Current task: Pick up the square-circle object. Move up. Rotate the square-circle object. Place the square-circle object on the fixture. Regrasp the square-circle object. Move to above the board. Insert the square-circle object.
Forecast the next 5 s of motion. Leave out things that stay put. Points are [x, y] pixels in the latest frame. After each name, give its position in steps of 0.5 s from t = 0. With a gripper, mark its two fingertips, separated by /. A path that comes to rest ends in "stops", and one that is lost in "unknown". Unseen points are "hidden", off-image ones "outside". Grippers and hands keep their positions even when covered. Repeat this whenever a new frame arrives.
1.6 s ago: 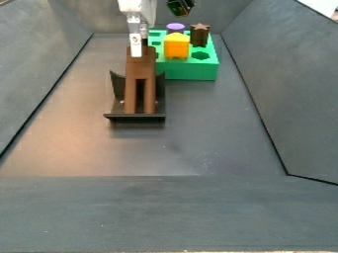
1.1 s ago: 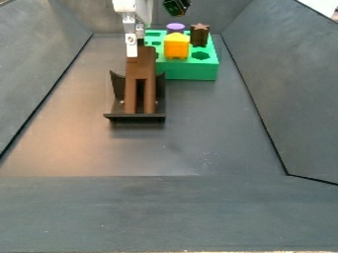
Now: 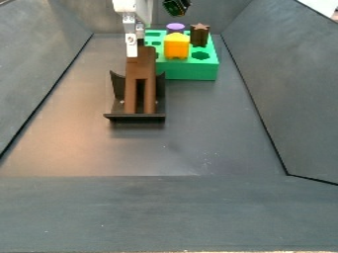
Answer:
brown square-circle object: [140, 78] [140, 78] [140, 78] [140, 78] [141, 77] [141, 72] [167, 48] [205, 22] [224, 18] [221, 21] [222, 21]
gripper: [140, 56]/[134, 57] [140, 56]/[134, 57] [140, 56]/[134, 57] [140, 56]/[134, 57] [140, 56]/[134, 57] [138, 55]/[136, 55] [163, 32]/[162, 29] [198, 5]/outside outside outside/[216, 0] outside/[214, 1]

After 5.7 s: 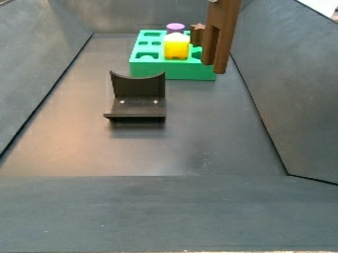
brown square-circle object: [220, 22] [220, 22] [219, 27] [217, 47] [213, 68] [213, 72] stops
gripper: outside/[211, 0] outside [232, 1]/[210, 0] [227, 31]/[207, 31] [221, 58]/[203, 58] [220, 60]/[202, 60] [228, 60]/[195, 60] [235, 39]/[192, 39] [240, 22]/[196, 23] [236, 20]/[199, 26] [230, 18]/[205, 29]

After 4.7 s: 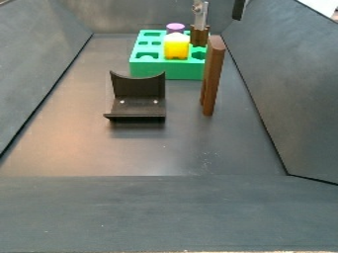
brown square-circle object: [212, 74] [212, 74] [212, 74] [212, 74] [212, 74] [212, 74] [212, 74] [212, 74] [212, 74] [212, 73] [211, 62]
gripper: [234, 19]/[202, 28] [227, 17]/[208, 30] [220, 16]/[217, 31] [212, 16]/[225, 32] [206, 16]/[233, 31] [200, 18]/[239, 30] [197, 20]/[242, 27] [196, 22]/[242, 25] [196, 34]/[241, 34] [193, 61]/[234, 60] [201, 50]/[220, 49]

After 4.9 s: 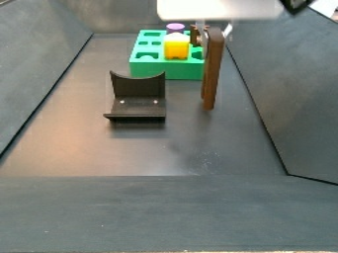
brown square-circle object: [212, 67] [209, 41] [207, 12] [205, 1] hidden hidden hidden [185, 0] [185, 0] [185, 0] [189, 0]
gripper: [202, 55]/[221, 54] [197, 25]/[218, 23] outside outside outside outside outside outside outside outside outside

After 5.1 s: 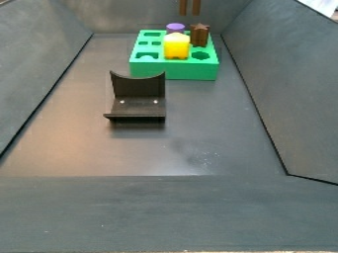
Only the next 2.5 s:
brown square-circle object: [190, 0] [197, 0] [200, 2] [199, 7] [199, 14] [198, 25]
gripper: outside outside outside outside outside/[201, 3] [199, 12]/[199, 16]

